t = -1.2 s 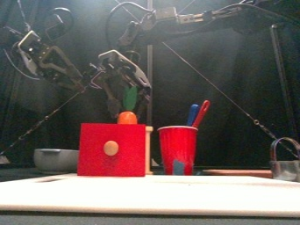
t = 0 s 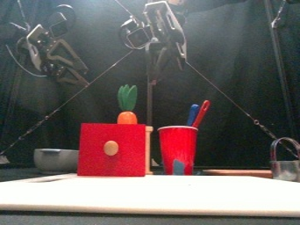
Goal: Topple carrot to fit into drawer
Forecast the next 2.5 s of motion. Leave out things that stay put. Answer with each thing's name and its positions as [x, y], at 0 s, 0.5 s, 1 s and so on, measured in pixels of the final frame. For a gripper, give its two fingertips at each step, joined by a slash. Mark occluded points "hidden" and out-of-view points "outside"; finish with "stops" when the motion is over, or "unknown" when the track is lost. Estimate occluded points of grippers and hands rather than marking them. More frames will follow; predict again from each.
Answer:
orange toy carrot with green leaves: [127, 121] [127, 121] [120, 126] [115, 139] [114, 142] hidden
left gripper: [87, 71]/[88, 85] [88, 73]/[88, 88] [86, 77]/[86, 92] [86, 78]/[85, 93] [83, 80]/[83, 95] [81, 83]/[81, 98]
right gripper: [151, 84]/[155, 85] [131, 101]/[134, 102] [117, 114]/[120, 115] [114, 120]/[117, 121] [101, 121]/[104, 122] [97, 127]/[101, 129]

